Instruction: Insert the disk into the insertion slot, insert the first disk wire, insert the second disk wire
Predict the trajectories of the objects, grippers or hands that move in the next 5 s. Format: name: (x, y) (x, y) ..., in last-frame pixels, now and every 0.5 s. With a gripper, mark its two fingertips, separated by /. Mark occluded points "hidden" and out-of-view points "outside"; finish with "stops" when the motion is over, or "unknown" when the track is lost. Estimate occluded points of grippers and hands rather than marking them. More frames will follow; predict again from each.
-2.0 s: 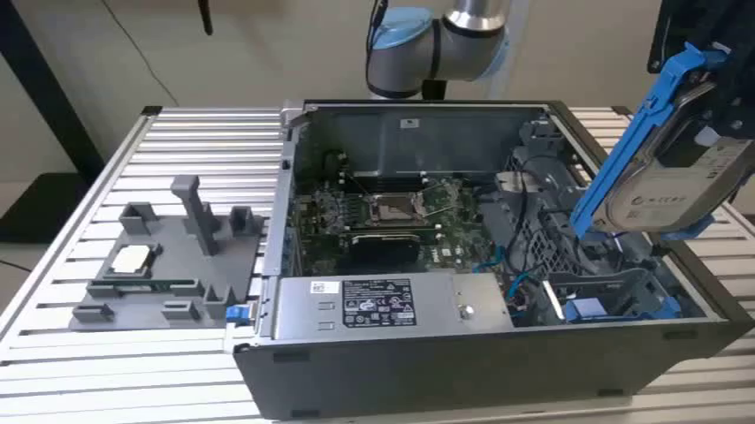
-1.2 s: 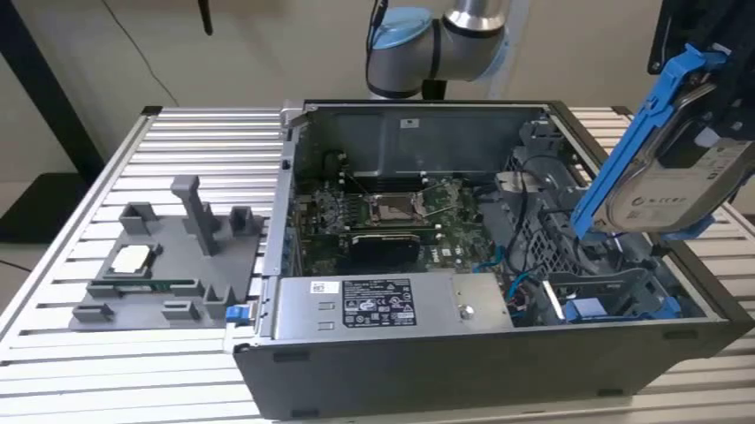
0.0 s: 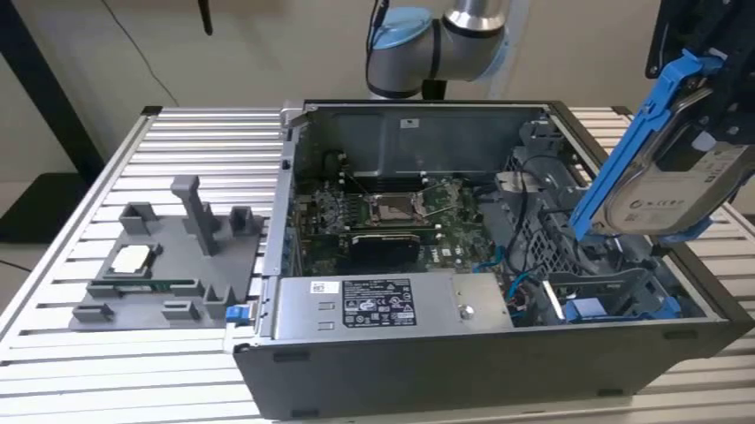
hard disk in blue caddy: (674, 159) (669, 164) (664, 170) (659, 177) (653, 184) (648, 191) (644, 197) (640, 203) (636, 208) (633, 214) (630, 219)
gripper: (651, 148)/(671, 167) (648, 153)/(667, 171) (645, 158)/(663, 177) (641, 166)/(658, 184) (636, 174)/(654, 193) (632, 180)/(649, 199) (629, 186)/(645, 205) (626, 191)/(642, 210) (622, 196)/(638, 215) (619, 202)/(634, 221) (616, 209)/(631, 228)

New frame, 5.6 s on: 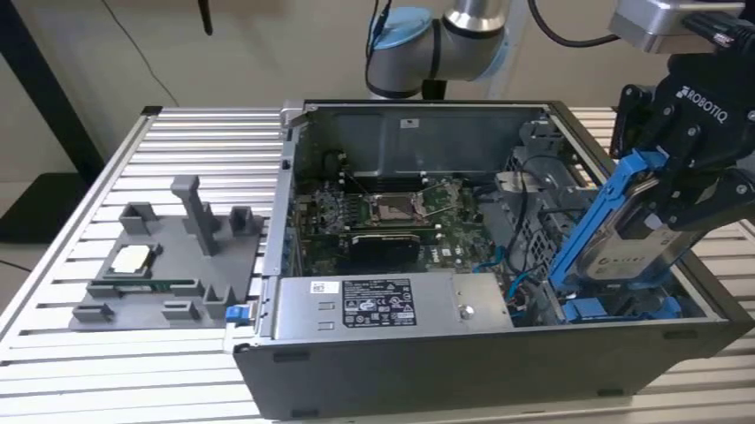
hard disk in blue caddy: (626, 226) (624, 232) (621, 237) (619, 243) (616, 250) (609, 266) (603, 282) (597, 297) stops
gripper: (616, 215)/(631, 235) (616, 219)/(631, 239) (616, 223)/(630, 243) (612, 229)/(627, 249) (608, 236)/(622, 255) (605, 241)/(618, 261) (602, 238)/(621, 264) (606, 233)/(624, 259) (603, 226)/(622, 252) (595, 214)/(612, 237) (594, 210)/(611, 233)

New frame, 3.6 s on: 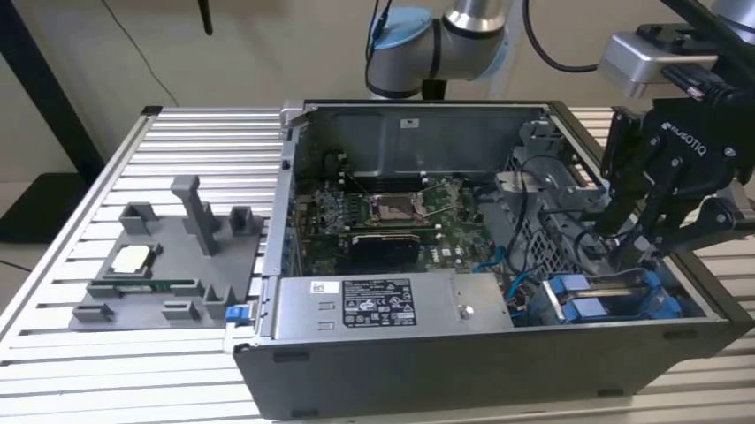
gripper: (606, 232)/(625, 258) (602, 224)/(620, 249) (595, 213)/(612, 236) (593, 209)/(610, 232) (591, 202)/(606, 225) (590, 200)/(604, 223) (587, 198)/(597, 216) (587, 205)/(591, 212) (588, 206)/(591, 213) (589, 212)/(594, 219) (591, 219)/(595, 226)

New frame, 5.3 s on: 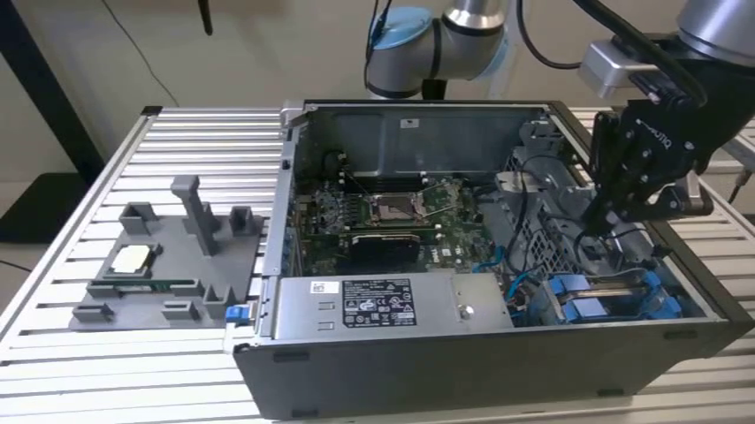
gripper: (593, 223)/(597, 230) (595, 230)/(600, 237) (596, 231)/(601, 238) (597, 235)/(602, 242) (599, 242)/(604, 249) (601, 247)/(606, 254) (603, 253)/(609, 260) (610, 256)/(616, 263) (618, 259)/(624, 266) stops

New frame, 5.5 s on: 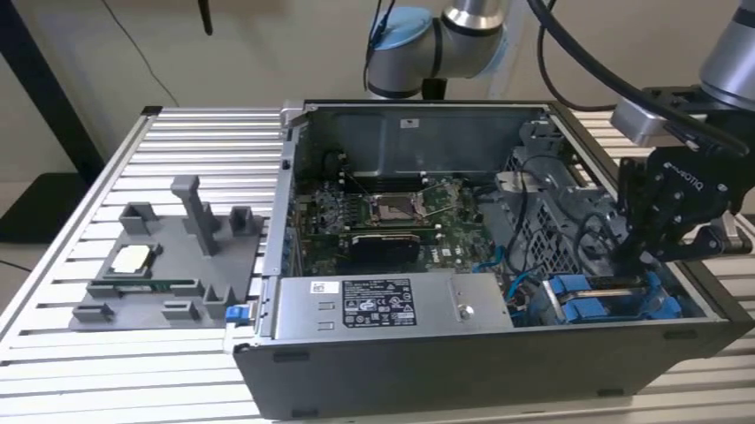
gripper: (625, 263)/(631, 270) (624, 264)/(630, 271) (624, 265)/(629, 272) (623, 267)/(628, 274) (619, 271)/(625, 278) (618, 265)/(628, 278) (627, 253)/(638, 265) (638, 239)/(649, 252) (641, 234)/(653, 247) stops

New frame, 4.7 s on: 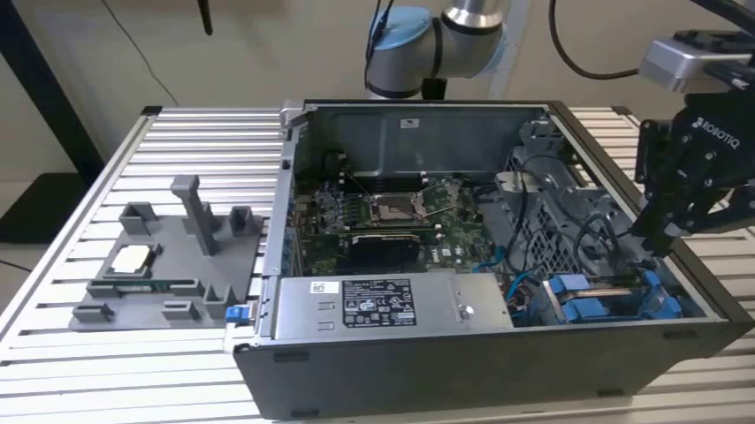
gripper: (642, 233)/(654, 246) (646, 233)/(658, 246) (652, 233)/(664, 246) (658, 233)/(671, 245) (662, 233)/(675, 245) (667, 232)/(680, 245) (669, 232)/(682, 245) (664, 232)/(676, 245) stops

